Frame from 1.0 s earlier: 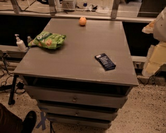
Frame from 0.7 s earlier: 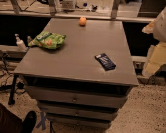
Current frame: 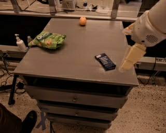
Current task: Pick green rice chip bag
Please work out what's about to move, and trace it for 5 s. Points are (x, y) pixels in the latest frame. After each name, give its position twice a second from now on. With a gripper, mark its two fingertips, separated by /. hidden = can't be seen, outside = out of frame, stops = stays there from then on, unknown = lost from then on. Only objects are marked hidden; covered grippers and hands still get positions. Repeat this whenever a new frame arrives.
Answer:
robot gripper: (121, 70)/(123, 31) (102, 61)/(106, 27) (83, 53)/(90, 20) (78, 52)/(83, 19) (73, 50)/(77, 19) (69, 50)/(71, 19) (64, 51)/(68, 22) (60, 52)/(64, 24) (55, 51)/(59, 27) (54, 45)/(56, 31) (54, 44)/(56, 33)

